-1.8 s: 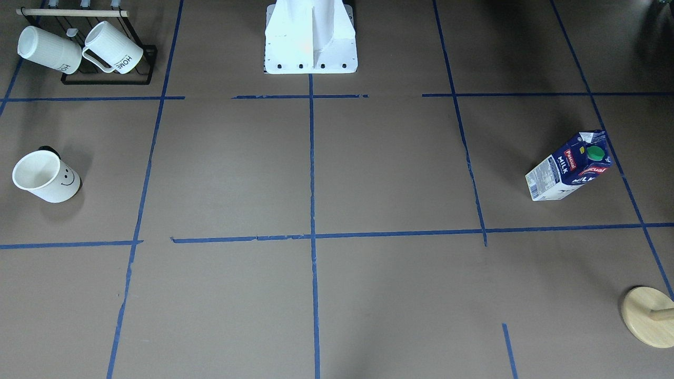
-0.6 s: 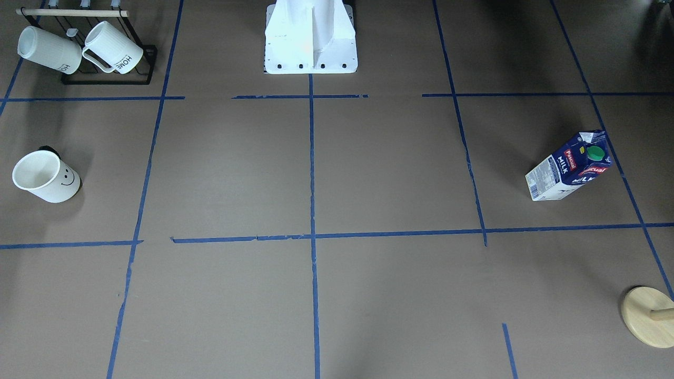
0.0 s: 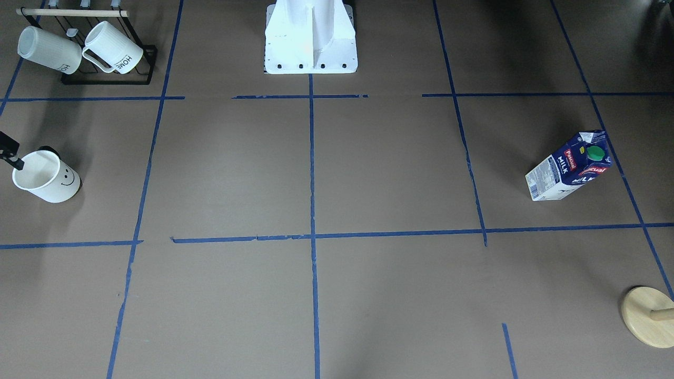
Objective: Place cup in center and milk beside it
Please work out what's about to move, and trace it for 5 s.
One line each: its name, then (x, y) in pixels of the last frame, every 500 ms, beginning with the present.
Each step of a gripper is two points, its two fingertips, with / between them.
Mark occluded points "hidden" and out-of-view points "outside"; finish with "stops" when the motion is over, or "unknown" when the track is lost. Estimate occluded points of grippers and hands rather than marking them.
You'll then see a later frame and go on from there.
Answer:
white cup with black handle: (47, 176) (49, 175) (52, 175) (78, 182) (128, 196) (189, 201) (257, 200) (287, 200) stops
robot's right gripper: (23, 166)/outside (42, 169)/(4, 177) (41, 177)/(27, 180) (45, 183)/(43, 184) (94, 206)/(92, 207) (203, 201)/(201, 201) (261, 197)/(260, 196) (272, 199)/(270, 198) (279, 198)/(273, 196) (285, 205)/(254, 196) (212, 222)/(166, 216)

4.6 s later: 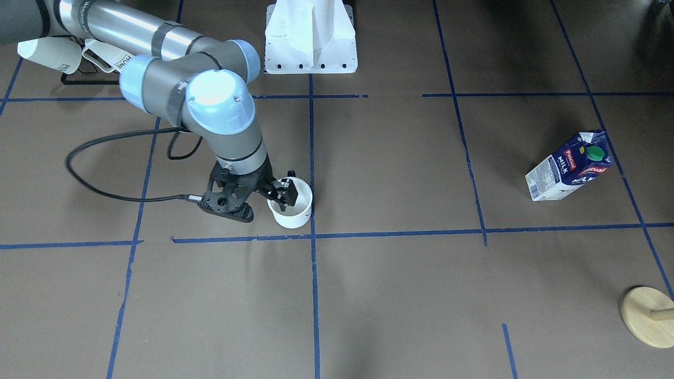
blue and white milk carton: (569, 167) (569, 167) (569, 167) (569, 167) (569, 167) (569, 167) (569, 167) (568, 167) (567, 167) (503, 173) (435, 179)
robot's left gripper: outside outside outside outside outside/(648, 133) (637, 145)/(597, 145) (618, 150)/(579, 150) (605, 153)/(567, 153) (593, 157)/(566, 157) (570, 168)/(552, 168) (493, 173)/(472, 174)
robot's right gripper: (281, 206)/(245, 198) (181, 227)/(133, 224) (10, 228)/outside outside outside outside stops

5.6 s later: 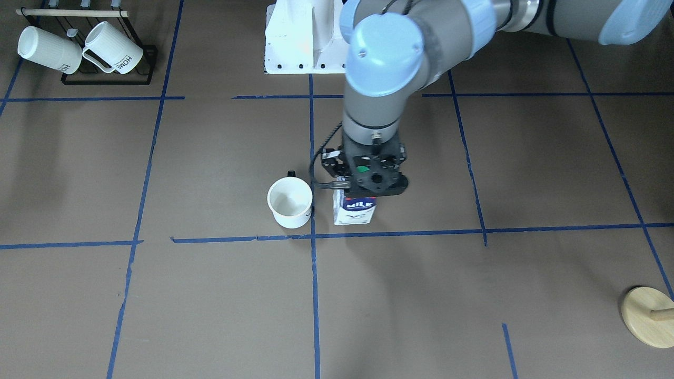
blue and white milk carton: (356, 186) (349, 186) (342, 185) stops
robot's left gripper: (363, 181)/(343, 182) (348, 178)/(329, 179) (350, 178)/(325, 179) (377, 177)/(330, 179) (500, 172)/(449, 167) (653, 164)/(603, 153) outside/(648, 124) outside/(655, 114) outside/(668, 106) stops

